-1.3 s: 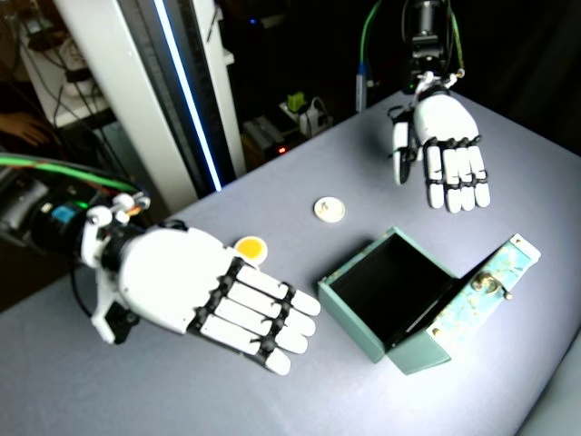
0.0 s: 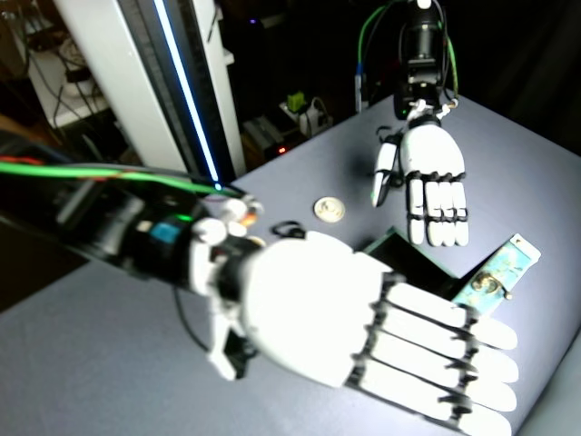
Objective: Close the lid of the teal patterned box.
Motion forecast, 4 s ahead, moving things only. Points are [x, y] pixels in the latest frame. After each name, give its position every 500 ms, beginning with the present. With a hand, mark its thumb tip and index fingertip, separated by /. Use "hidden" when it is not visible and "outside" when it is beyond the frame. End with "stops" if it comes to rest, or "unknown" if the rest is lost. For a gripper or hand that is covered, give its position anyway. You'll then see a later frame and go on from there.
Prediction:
teal patterned box lid: [462, 305] [462, 305] [457, 300] [442, 288] [427, 284] [413, 280] [401, 277] [396, 276] [396, 276]
left robot hand: [401, 290]/[513, 340] [418, 287]/[515, 337] [410, 274]/[500, 325] [386, 253]/[465, 272] [360, 242]/[435, 272] [335, 231]/[404, 272] [309, 219]/[376, 260] [264, 198]/[330, 225] [221, 178]/[286, 191]
right robot hand: [376, 203]/[417, 242] [372, 208]/[410, 248] [373, 210]/[411, 250] [369, 202]/[411, 243] [368, 196]/[405, 234] [366, 190]/[398, 224] [365, 175]/[397, 206] [377, 156]/[417, 173] [396, 145]/[446, 144]

